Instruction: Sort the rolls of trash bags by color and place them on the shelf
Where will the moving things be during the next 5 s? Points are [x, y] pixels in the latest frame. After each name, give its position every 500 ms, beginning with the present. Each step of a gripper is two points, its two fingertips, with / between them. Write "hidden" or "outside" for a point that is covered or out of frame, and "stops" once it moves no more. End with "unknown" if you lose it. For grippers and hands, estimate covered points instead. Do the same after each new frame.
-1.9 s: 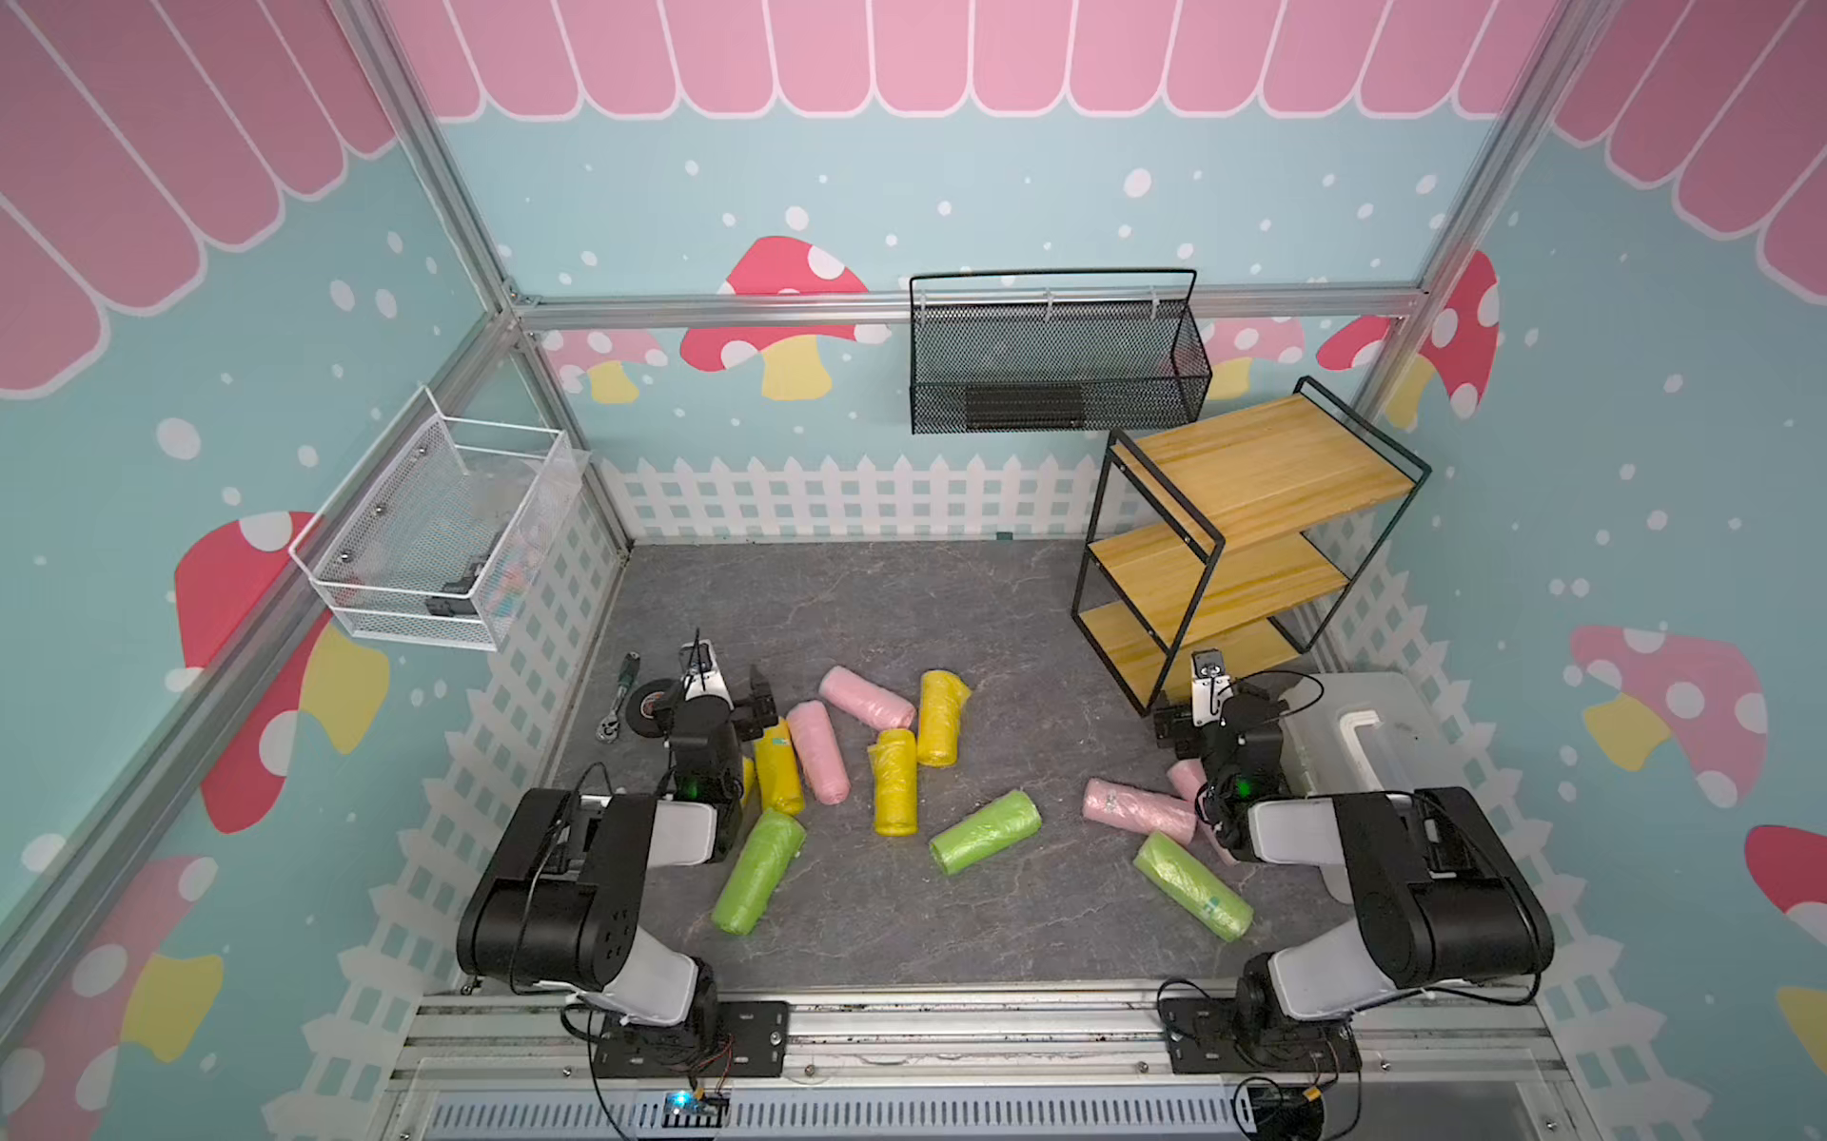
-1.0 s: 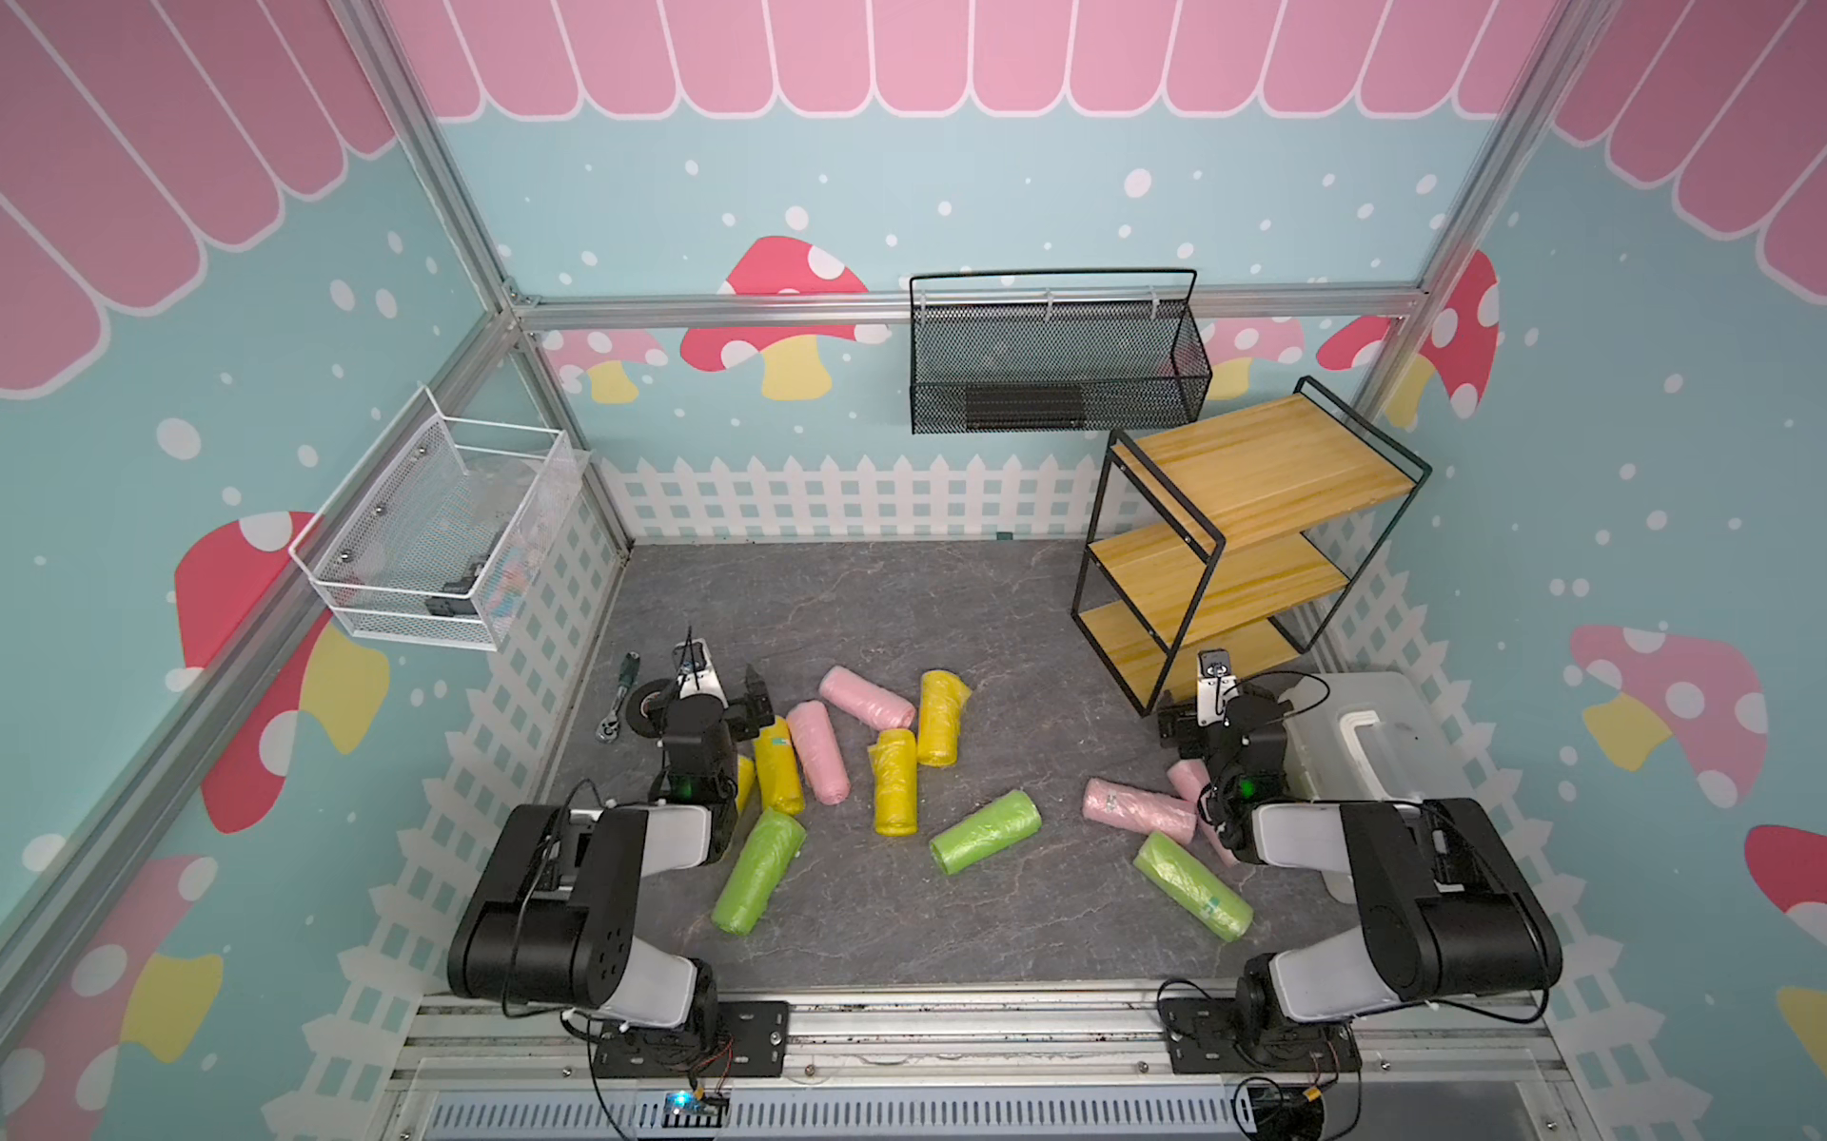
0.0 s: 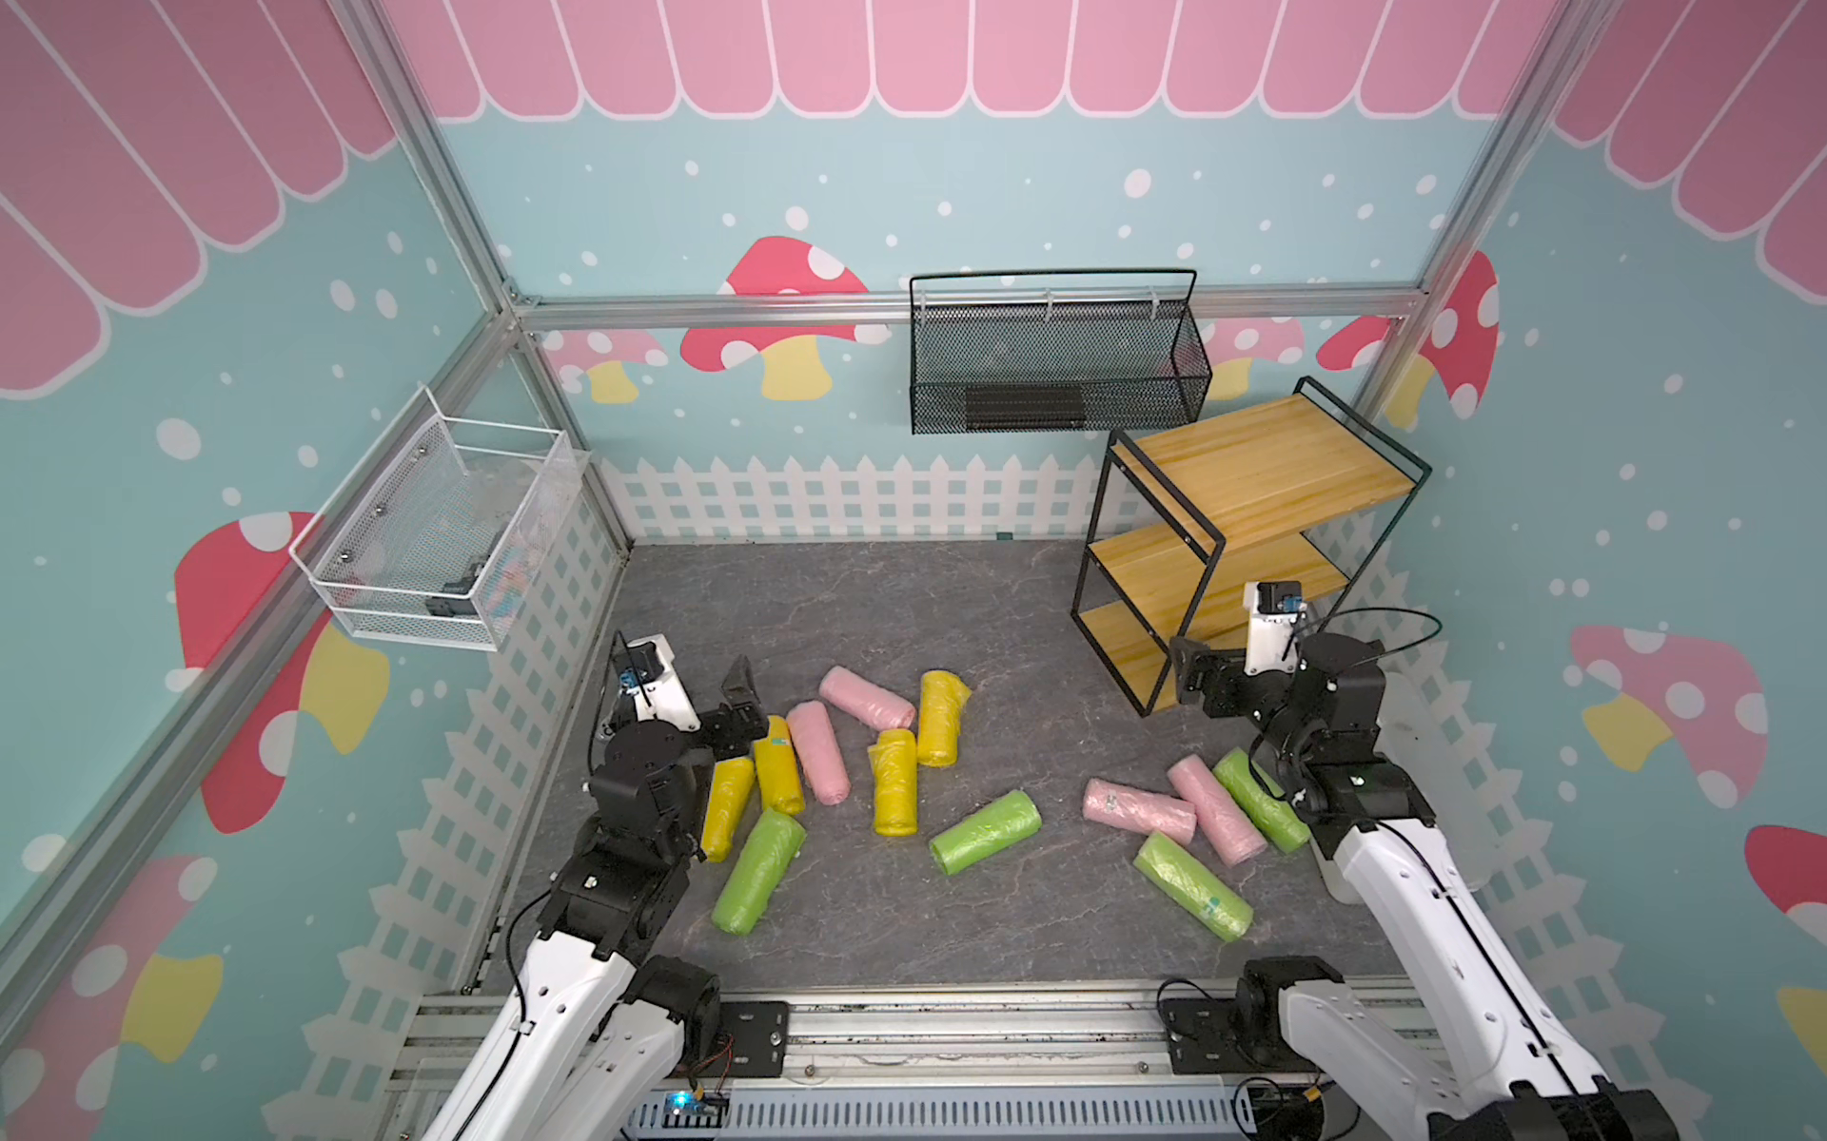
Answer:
wooden shelf with black frame: [1239, 548] [1239, 548] [1238, 548] [1231, 553] [1166, 583] [1099, 600] [1051, 608] stops
yellow trash bag roll: [939, 716] [939, 716] [939, 716] [939, 716] [939, 716] [934, 716] [905, 714] stops
robot's left gripper: [665, 677]/[744, 660] [729, 683]/[803, 682] [738, 684]/[812, 686] [743, 696]/[818, 696] [727, 711]/[802, 704] [725, 714]/[801, 708] [727, 717]/[804, 712] [728, 717]/[805, 712] [754, 722]/[829, 722] [767, 725]/[840, 727] [788, 726]/[858, 733]
robot's right gripper: [1173, 641]/[1246, 637] [1166, 601]/[1234, 600] [1171, 593]/[1200, 595] [1154, 596]/[1167, 596] [1037, 625]/[1048, 621] [943, 635]/[951, 631] [890, 633]/[896, 629] [865, 681]/[905, 658] [1013, 778]/[1046, 759] [1094, 744]/[1148, 733] [1135, 704]/[1172, 704]

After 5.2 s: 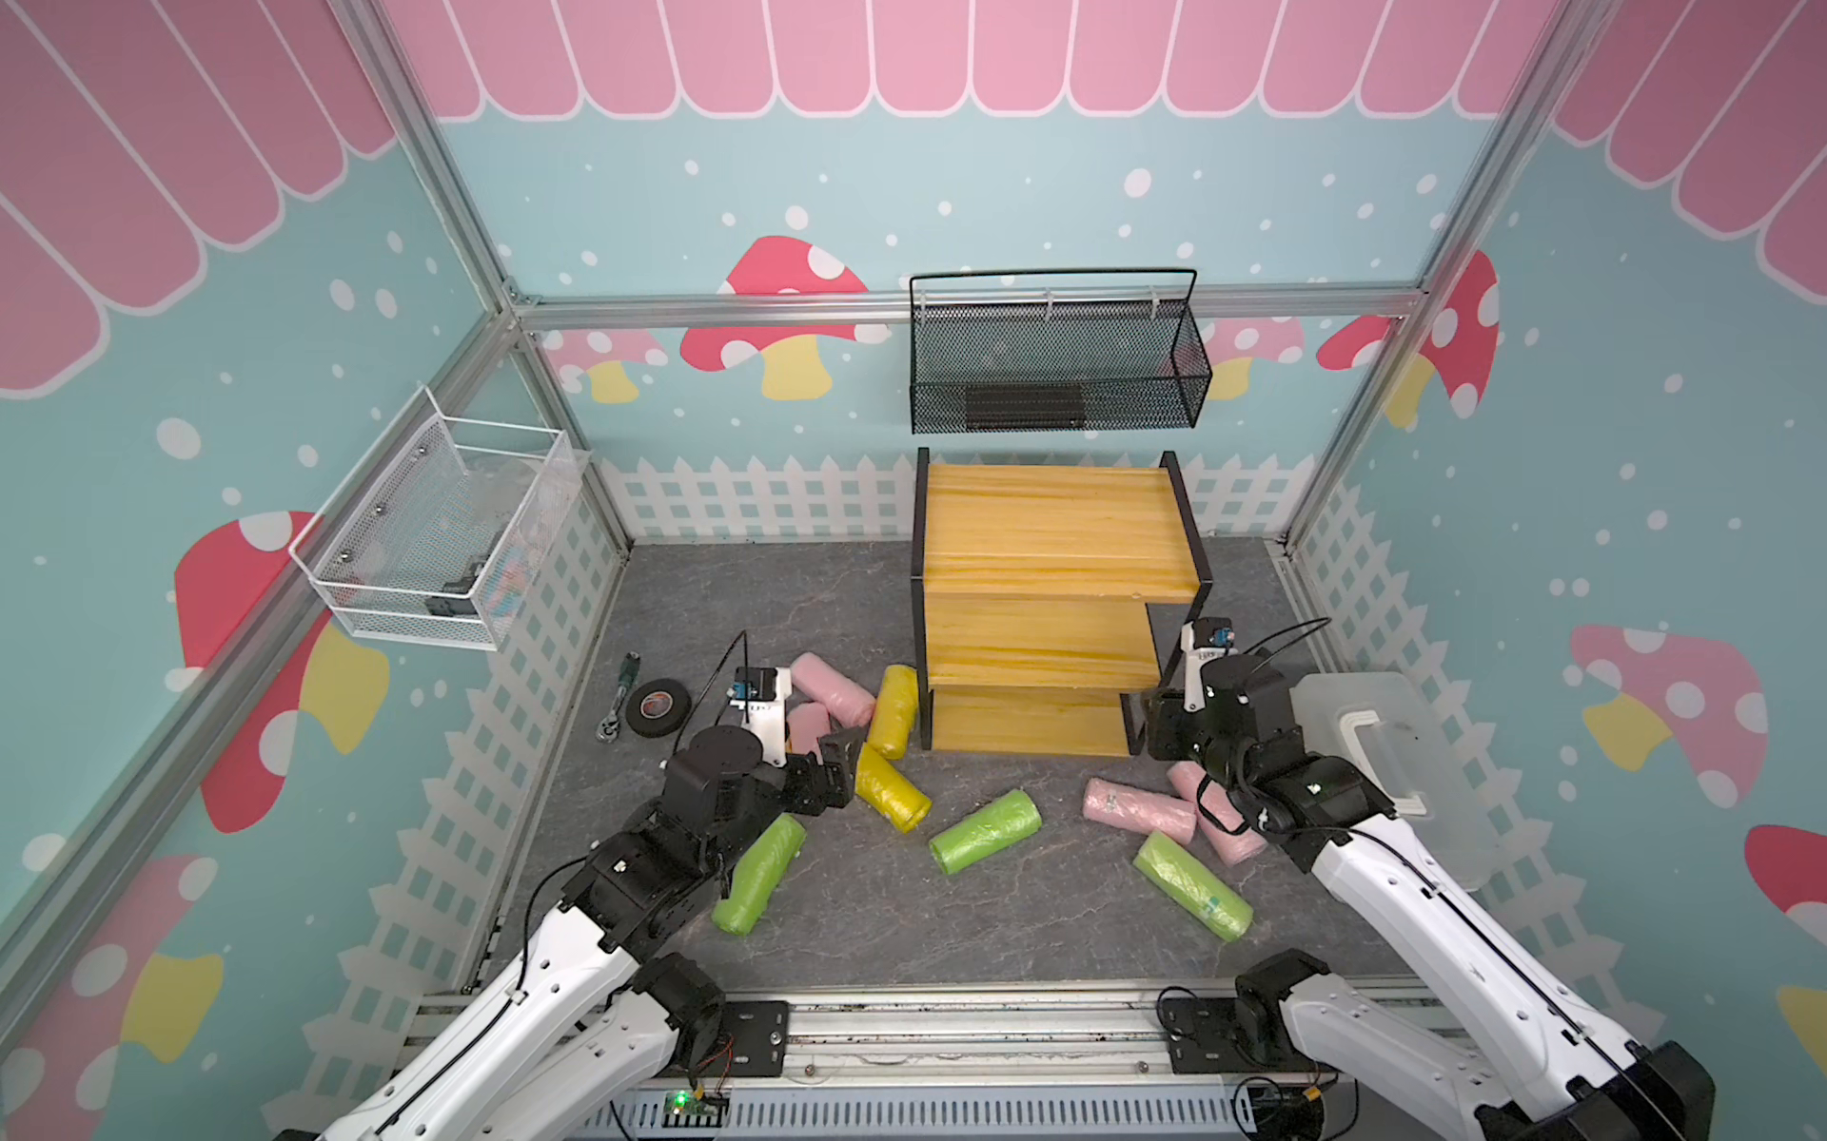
green trash bag roll: [985, 833] [985, 833] [985, 833] [984, 834] [984, 837] [1000, 843] [1048, 834] [1038, 812] [979, 796] [954, 804] [956, 798]
robot's left gripper: [791, 727]/[861, 734] [799, 721]/[873, 734] [811, 693]/[884, 722] [796, 689]/[871, 719] [792, 689]/[867, 720] [791, 689]/[866, 721] [859, 719]/[913, 756] [930, 752]/[955, 807] [931, 742]/[942, 798] [945, 747]/[956, 792] [955, 762]/[957, 772]
robot's right gripper: [1143, 697]/[1178, 697] [1102, 727]/[1159, 732] [999, 817]/[1059, 843] [940, 814]/[994, 849] [944, 833]/[985, 866] [971, 854]/[996, 873] [1037, 870]/[1063, 868] [1027, 866]/[1040, 844] [984, 874]/[992, 852] [960, 874]/[970, 854] [963, 867]/[974, 846]

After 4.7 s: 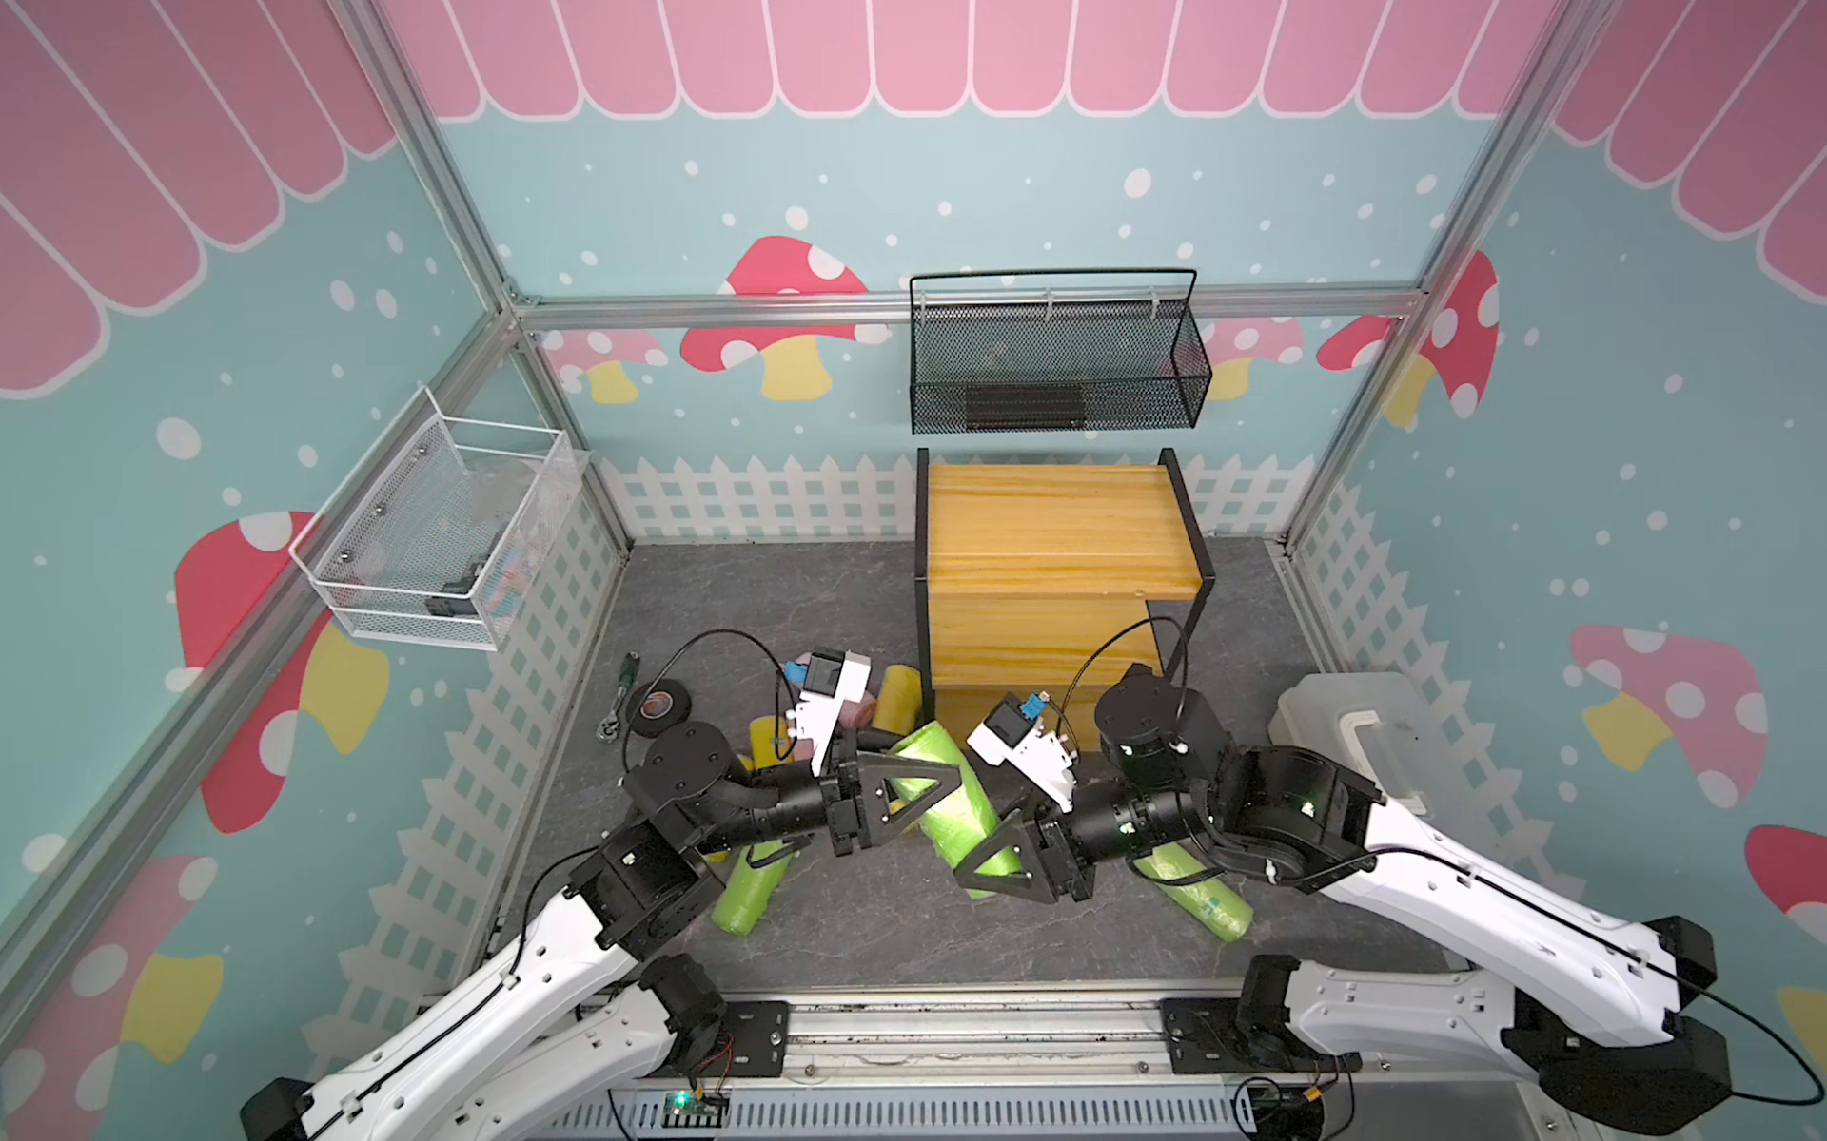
green trash bag roll: [954, 804] [948, 790] [907, 764] [884, 746] [888, 745] [888, 743] [975, 623] [1003, 532] [982, 513] [951, 516] [962, 519]
robot's left gripper: [951, 757]/[958, 782] [950, 754]/[954, 764] [881, 729]/[882, 728] [859, 715]/[855, 716] [866, 717]/[861, 718] [865, 713]/[861, 715] [797, 680]/[831, 680] [765, 723]/[832, 717] [774, 739]/[845, 732] [777, 757]/[843, 738] [793, 776]/[853, 744]
robot's right gripper: [959, 873]/[969, 853] [966, 844]/[996, 806] [975, 790]/[1016, 747] [913, 783]/[955, 752] [909, 768]/[929, 752] [904, 766]/[916, 756] [961, 677]/[983, 668] [1005, 537]/[1037, 546] [977, 519]/[1006, 531] [940, 524]/[972, 536] [949, 534]/[1015, 546]

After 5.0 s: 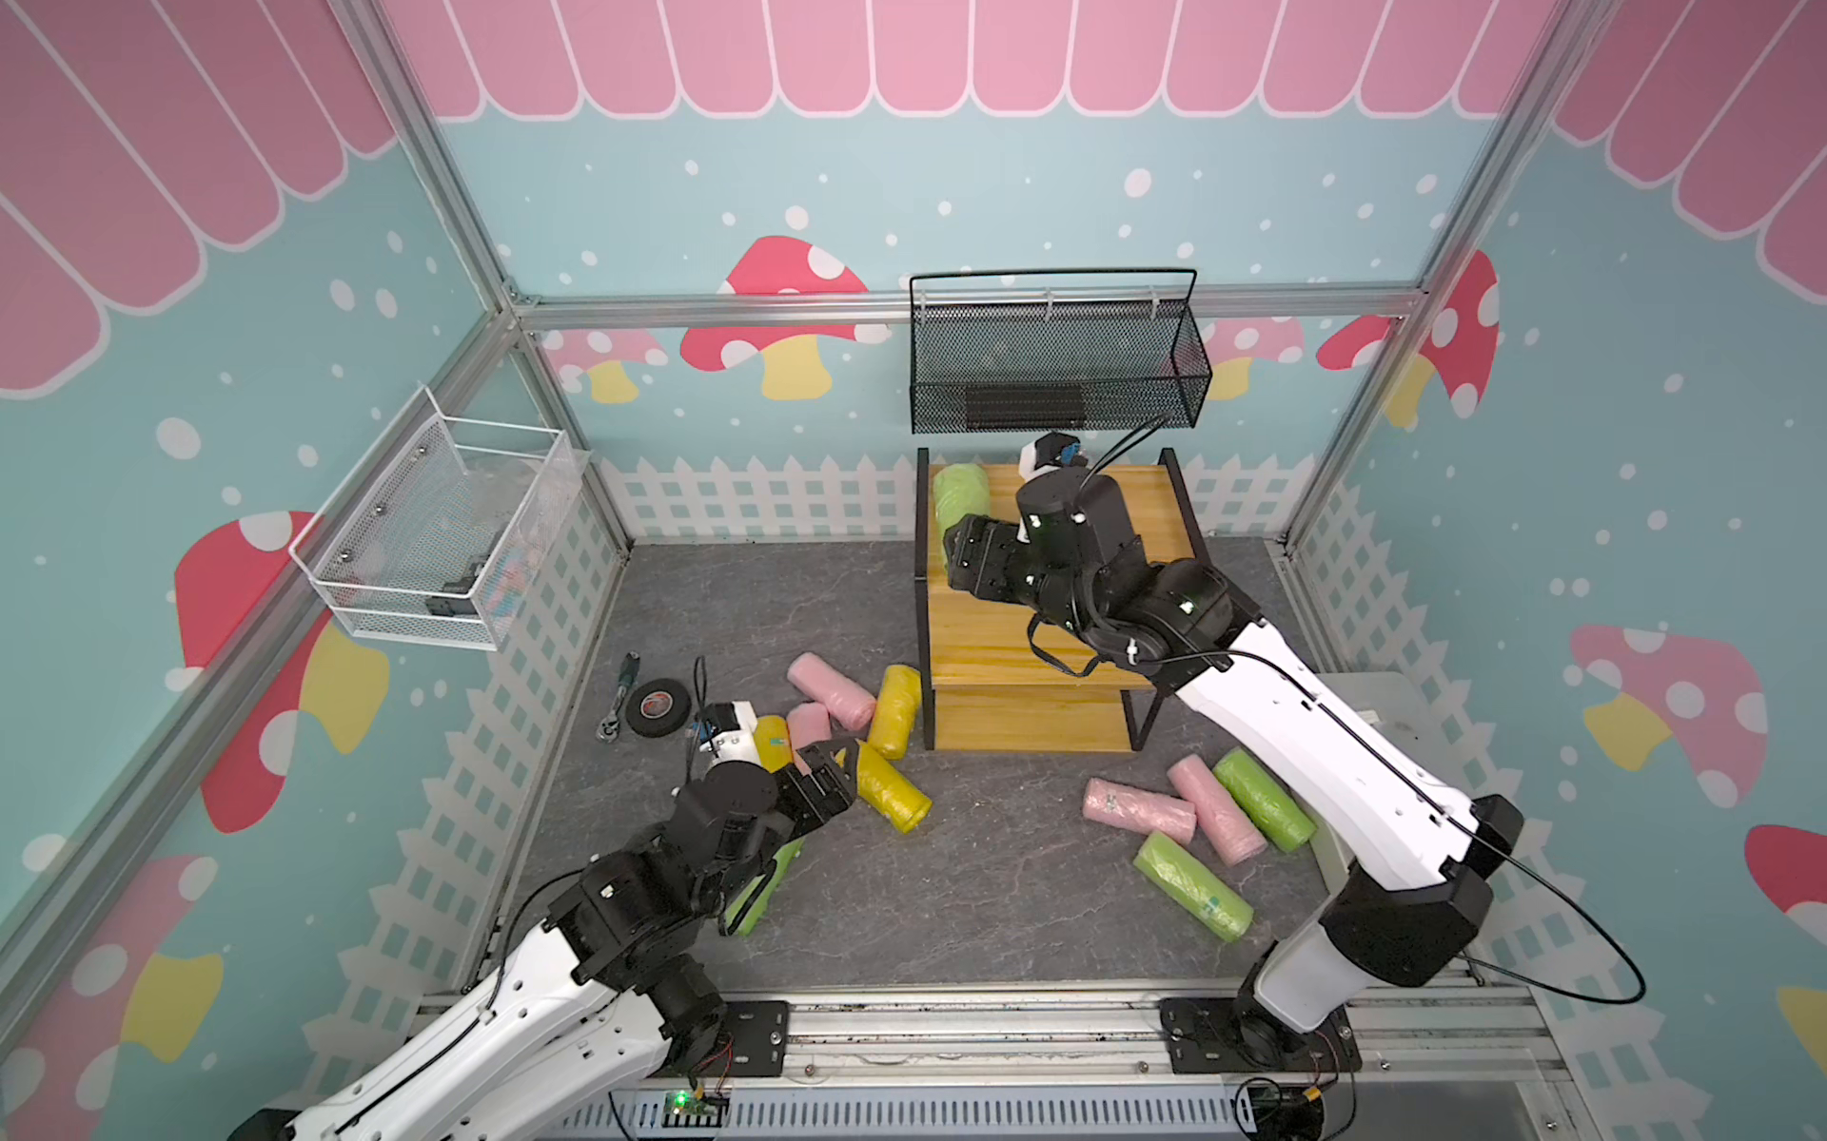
robot's left gripper: [793, 776]/[853, 744] [798, 799]/[858, 753] [852, 771]/[898, 739] [854, 782]/[888, 759] [839, 781]/[877, 753] [863, 767]/[874, 759] [848, 777]/[860, 763] stops
robot's right gripper: [949, 534]/[1015, 546] [1060, 559]/[1132, 539] [1108, 685]/[1169, 655] [1085, 696]/[1144, 665] [1078, 717]/[1133, 687] [1128, 732]/[1187, 698] [1095, 770]/[1157, 731] [953, 814]/[998, 788] [885, 826]/[940, 802] [877, 815]/[914, 803] [868, 812]/[898, 804]

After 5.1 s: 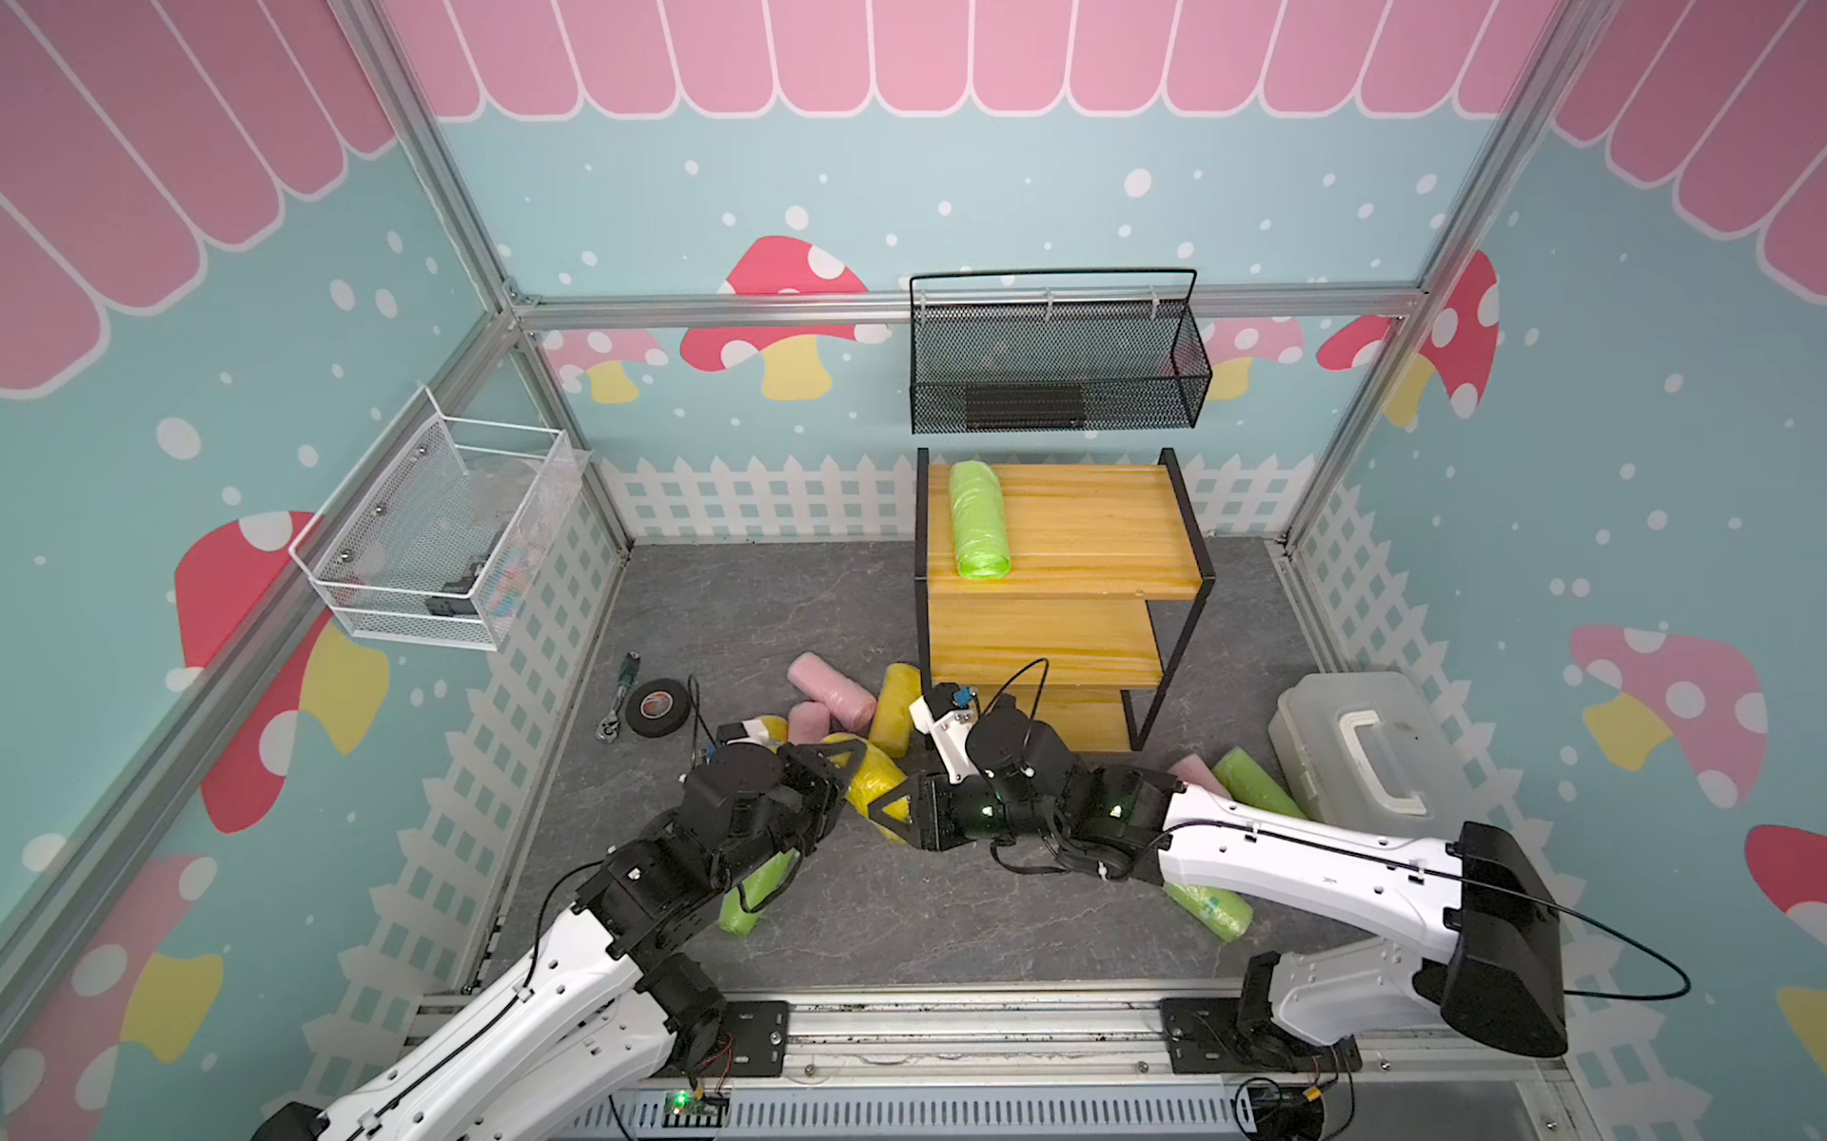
yellow trash bag roll: [876, 790] [968, 759] [1008, 685] [993, 644] stops
robot's left gripper: [856, 766]/[861, 748] [828, 776]/[859, 715] [813, 772]/[855, 719] [810, 774]/[853, 722] [807, 780]/[850, 728] [806, 785]/[850, 733] [808, 787]/[853, 735] [796, 781]/[849, 731] [829, 699]/[883, 673] [867, 691]/[916, 679] [875, 699]/[918, 692]
robot's right gripper: [873, 808]/[893, 804] [964, 789]/[984, 790] [994, 711]/[1012, 717] [983, 648]/[996, 658] [963, 639]/[976, 650] [974, 646]/[992, 656] [968, 635]/[1004, 653] [997, 652]/[1040, 666] [1059, 688]/[1108, 692] [1128, 743]/[1177, 737] [1141, 766]/[1192, 761]

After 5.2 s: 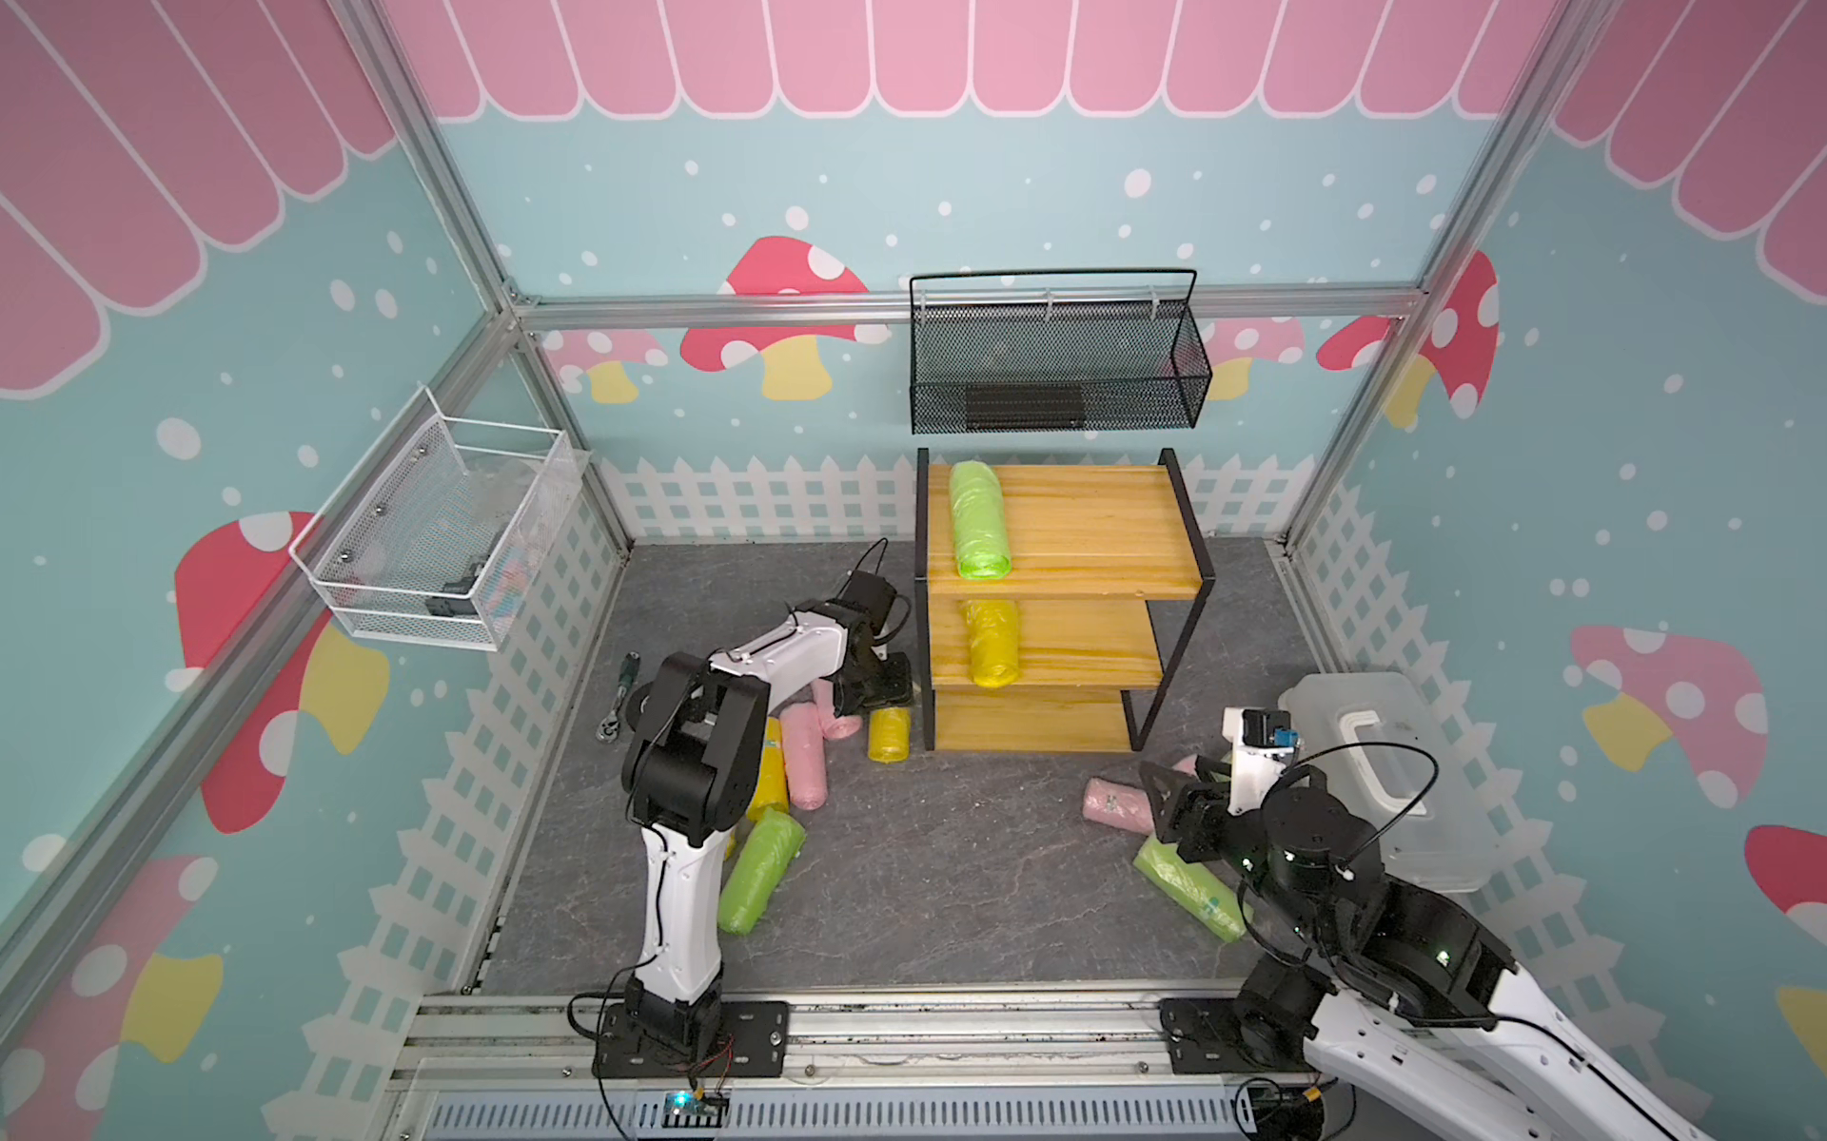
yellow trash bag roll: [888, 716] [879, 722] [864, 752] [895, 781] [901, 778] [906, 776] [908, 776] [923, 774] [965, 766] [1033, 708] [1062, 670]
robot's left gripper: [874, 707]/[912, 701] [873, 721]/[890, 715] [847, 730]/[863, 719] [891, 768]/[904, 755] [894, 760]/[903, 745] [900, 758]/[908, 742] [904, 765]/[912, 749] [908, 761]/[914, 745] [903, 782]/[933, 729] [848, 771]/[892, 725] [840, 774]/[889, 731]
robot's right gripper: [1142, 766]/[1193, 763] [1152, 769]/[1212, 763] [1100, 784]/[1156, 750] [972, 839]/[1014, 797] [927, 823]/[980, 796] [907, 818]/[955, 797] [906, 808]/[948, 791] [903, 810]/[937, 798] [953, 801]/[969, 797] [1039, 727]/[1055, 729] [1040, 688]/[1055, 696]

